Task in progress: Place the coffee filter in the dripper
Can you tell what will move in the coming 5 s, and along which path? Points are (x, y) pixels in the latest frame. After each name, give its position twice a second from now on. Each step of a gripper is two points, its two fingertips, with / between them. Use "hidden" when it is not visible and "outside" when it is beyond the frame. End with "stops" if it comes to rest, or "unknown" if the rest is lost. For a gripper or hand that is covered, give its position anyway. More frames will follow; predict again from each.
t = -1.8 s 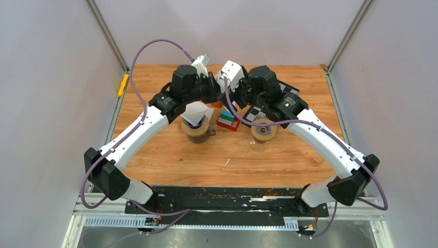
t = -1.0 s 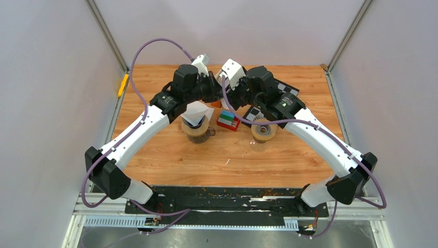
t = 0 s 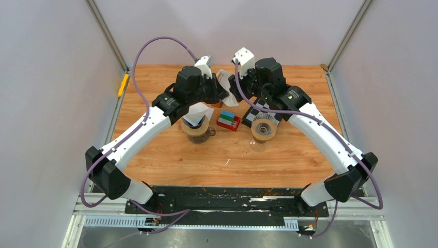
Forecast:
robot's left gripper: (229, 94)/(229, 94) (229, 93)/(229, 93) (228, 94)/(228, 94) (229, 94)/(229, 94) (229, 93)/(229, 93) (228, 91)/(228, 91) (228, 91)/(228, 91) (225, 89)/(225, 89) (224, 87)/(224, 87) (227, 88)/(227, 88) (222, 87)/(222, 87)
robot's right gripper: (231, 89)/(240, 81) (228, 91)/(237, 85) (229, 90)/(238, 85) (227, 89)/(236, 84) (231, 86)/(239, 82) (232, 88)/(241, 82) (235, 88)/(238, 86) (241, 87)/(242, 86) (243, 87)/(244, 86) (236, 91)/(241, 87) (238, 89)/(239, 88)

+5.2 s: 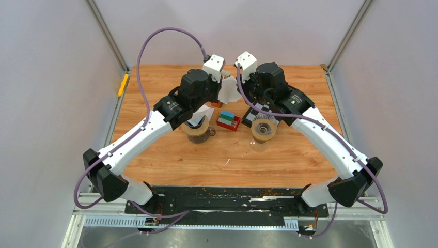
white paper coffee filter: (229, 90) (231, 97) (234, 98) (239, 97) (246, 96) (248, 98) (252, 97) (255, 109) (256, 120) (261, 121) (264, 120)
robot's left gripper: (221, 86)/(221, 86) (228, 96)/(228, 96) (229, 101)/(229, 101) (232, 88)/(237, 92) (235, 89)/(241, 92) (242, 95)/(243, 96) (250, 94)/(250, 94) (251, 109)/(251, 109) (255, 117)/(255, 117) (256, 118)/(257, 119) (258, 115)/(260, 120)
robot's right gripper: (239, 89)/(239, 88) (236, 92)/(245, 83) (241, 91)/(241, 90) (252, 87)/(253, 87) (254, 87)/(255, 87) (255, 88)/(256, 87) (257, 93)/(267, 88) (276, 103)/(292, 92) (283, 107)/(300, 97) (282, 113)/(298, 104) (282, 114)/(298, 106)

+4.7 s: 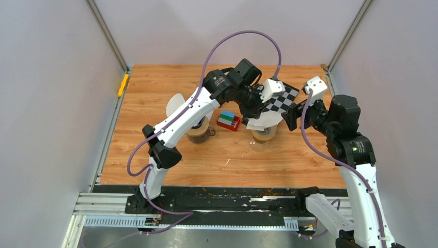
robot's left gripper: (258, 115)/(259, 118) (255, 116)/(258, 123) (255, 109)/(259, 118) (242, 101)/(250, 110) (242, 102)/(251, 108) (247, 113)/(254, 117) (251, 117)/(253, 118) (252, 111)/(252, 111) (254, 118)/(254, 118) stops
robot's right gripper: (282, 113)/(298, 104) (282, 114)/(297, 106) (276, 113)/(291, 105) (275, 107)/(290, 99) (275, 105)/(290, 97) (276, 105)/(290, 97) (276, 104)/(290, 97) (276, 105)/(290, 98) (276, 108)/(290, 101) (274, 111)/(287, 103) (271, 116)/(279, 110)

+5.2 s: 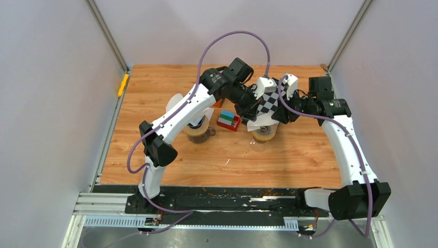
robot's left gripper: (256, 121)/(256, 121) (255, 115)/(256, 116) (252, 112)/(258, 120) (254, 114)/(256, 116) (255, 117)/(255, 117) (255, 118)/(255, 118) (251, 117)/(255, 121) (253, 116)/(258, 121) (253, 119)/(260, 126) (252, 118)/(260, 124) (251, 122)/(259, 128)
robot's right gripper: (272, 117)/(276, 113) (277, 114)/(278, 113) (279, 118)/(280, 118) (280, 118)/(280, 117) (276, 117)/(282, 115) (272, 119)/(280, 116) (270, 122)/(277, 118) (270, 125)/(277, 122) stops

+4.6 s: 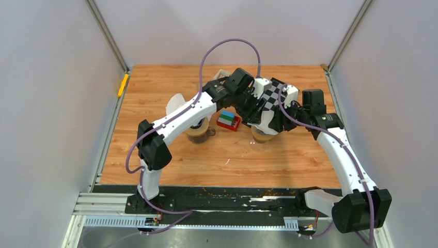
robot's left gripper: (253, 117)/(261, 123) (251, 122)/(259, 128) (251, 122)/(259, 128) (251, 122)/(260, 128) (251, 121)/(260, 128) (251, 120)/(261, 127) (251, 118)/(261, 126) (249, 111)/(261, 120) (226, 88)/(241, 101) (175, 87)/(193, 93) (178, 104)/(194, 111)
robot's right gripper: (269, 125)/(276, 122) (268, 124)/(275, 121) (268, 124)/(275, 120) (267, 125)/(274, 121) (267, 125)/(274, 121) (267, 121)/(274, 116) (267, 120)/(274, 115) (267, 118)/(274, 113) (270, 101)/(283, 93) (258, 95)/(273, 83) (255, 100)/(270, 88)

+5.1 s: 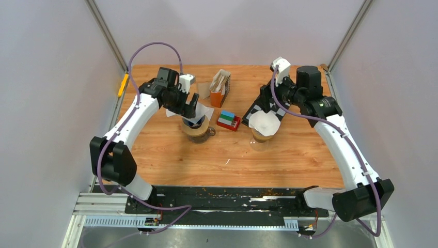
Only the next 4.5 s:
robot's left gripper: (179, 110)/(195, 116) (181, 112)/(196, 119) (181, 113)/(196, 119) (181, 115)/(196, 122) (181, 112)/(196, 119) (180, 109)/(195, 116) (176, 99)/(192, 107) (153, 79)/(174, 85) (146, 72)/(168, 76) (142, 72)/(164, 76)
robot's right gripper: (255, 101)/(270, 90) (255, 102)/(270, 91) (255, 104)/(270, 92) (255, 106)/(269, 95) (255, 106)/(269, 94) (255, 106)/(269, 94) (256, 101)/(271, 89) (272, 81)/(295, 73) (276, 77)/(301, 69) (277, 81)/(302, 72)

